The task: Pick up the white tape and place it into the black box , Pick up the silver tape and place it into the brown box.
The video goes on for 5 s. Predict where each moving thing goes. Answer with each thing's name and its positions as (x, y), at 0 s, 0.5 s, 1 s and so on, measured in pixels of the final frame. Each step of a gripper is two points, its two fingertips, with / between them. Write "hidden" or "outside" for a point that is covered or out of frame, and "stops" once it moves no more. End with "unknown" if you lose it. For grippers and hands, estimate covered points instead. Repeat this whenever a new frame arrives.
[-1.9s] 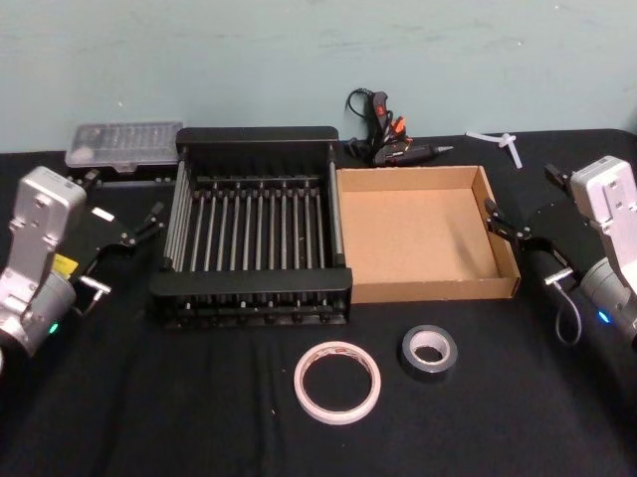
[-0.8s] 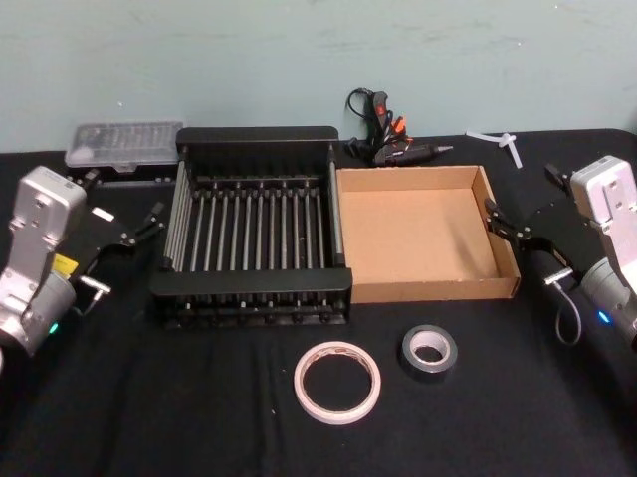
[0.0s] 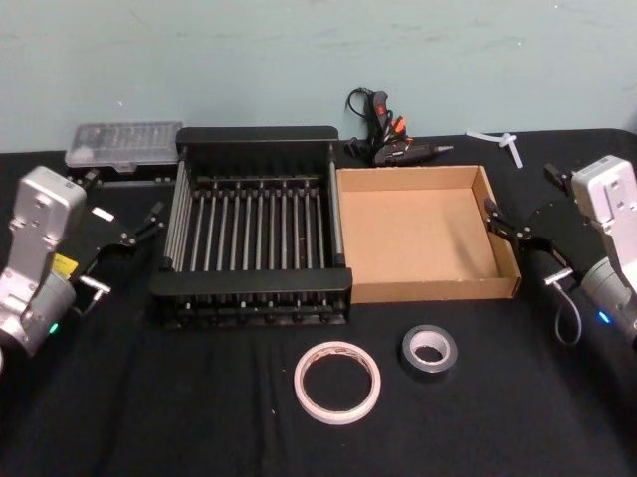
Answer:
silver tape roll: (429, 351) (429, 351) (429, 351) (429, 351) (429, 351) (429, 351) (429, 351) (429, 351) (430, 350) (436, 349) (440, 331)
robot's right gripper: (489, 192)/(545, 162) (480, 197)/(537, 169) (463, 232)/(518, 203) (449, 298)/(502, 268) (441, 325)/(492, 297) (427, 328)/(476, 299) (423, 331)/(472, 302) (425, 332)/(474, 304) (429, 328)/(469, 306) (441, 322)/(458, 312) (447, 320)/(455, 315)

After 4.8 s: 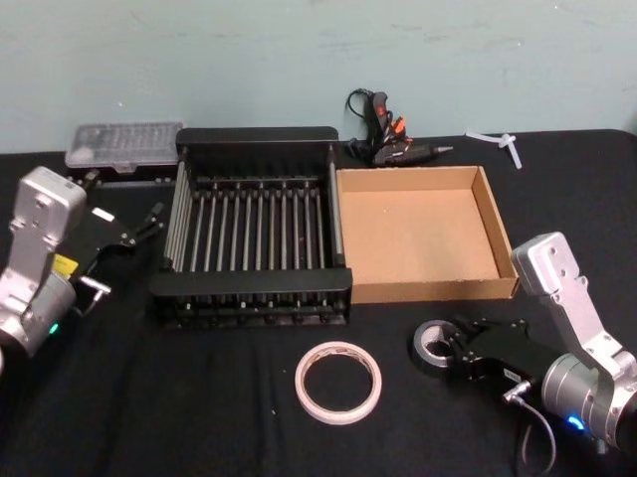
silver tape roll: (439, 348) (441, 305) (443, 263) (440, 211) (428, 170) (421, 175) (422, 192) (424, 210) stops
robot's right gripper: (447, 320)/(455, 315) (447, 311)/(455, 307) (455, 255)/(463, 250) (458, 176)/(467, 172) (440, 136)/(449, 133) (429, 161)/(437, 158) (426, 170)/(434, 167) (417, 171)/(442, 162) (406, 175)/(454, 159) (405, 175)/(455, 158) (411, 184)/(462, 164)

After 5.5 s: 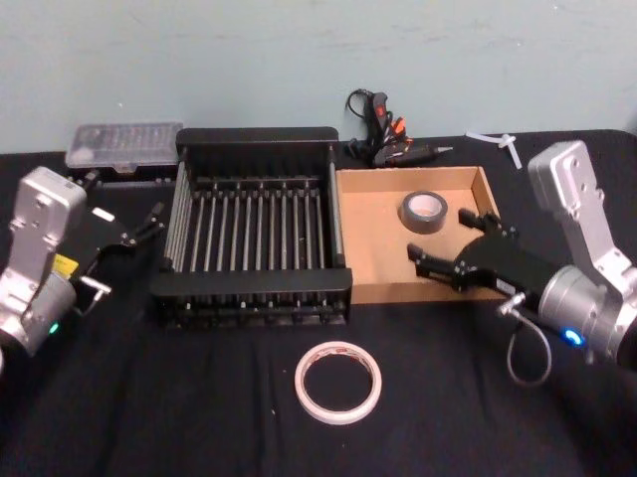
white tape roll: (337, 381) (337, 381) (337, 381) (337, 381) (337, 381) (337, 381) (337, 381) (338, 384) (342, 394) (341, 389) (339, 347)
robot's right gripper: (410, 240)/(459, 209) (380, 321)/(423, 281) (354, 352)/(396, 308) (342, 365)/(383, 321) (336, 375)/(377, 331) (337, 377)/(378, 334) (340, 373)/(375, 337) (350, 363)/(366, 346) (358, 358)/(363, 353) (356, 348)/(361, 343) (356, 305)/(360, 300)

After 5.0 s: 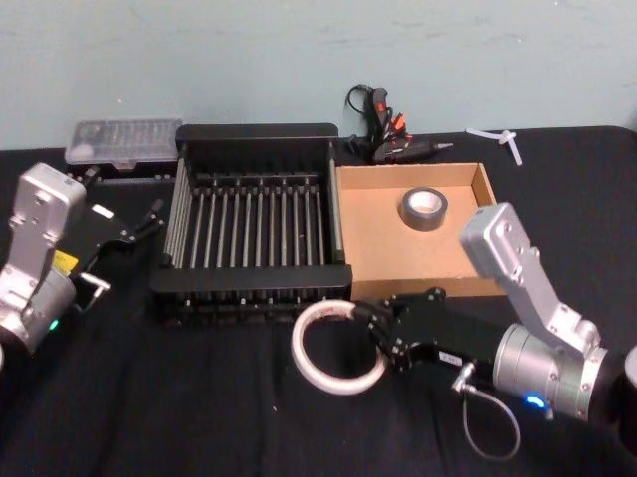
white tape roll: (339, 347) (322, 269) (300, 206) (280, 187) (271, 196) (274, 214) (278, 236) stops
robot's right gripper: (356, 305)/(360, 300) (347, 223)/(352, 218) (323, 158)/(328, 154) (303, 146)/(308, 143) (294, 167)/(299, 164) (291, 167)/(302, 161) (279, 172)/(311, 154) (271, 177)/(319, 150) (284, 169)/(333, 142) (370, 148)/(423, 124) (460, 161)/(519, 144)

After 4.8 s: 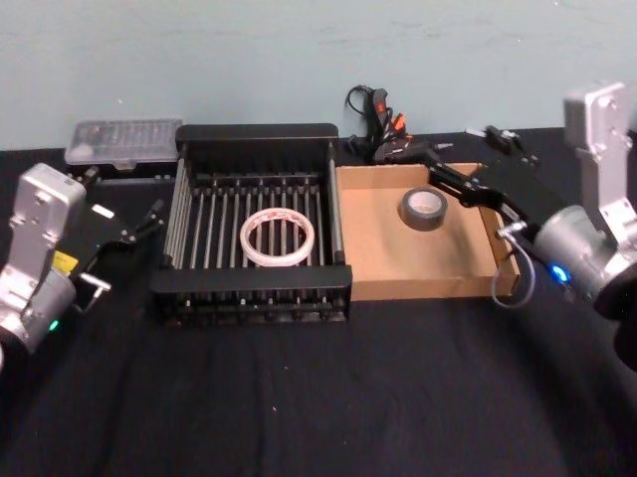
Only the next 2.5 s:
robot's right gripper: (431, 147)/(488, 128) (470, 192)/(529, 176) (467, 204)/(525, 188) stops

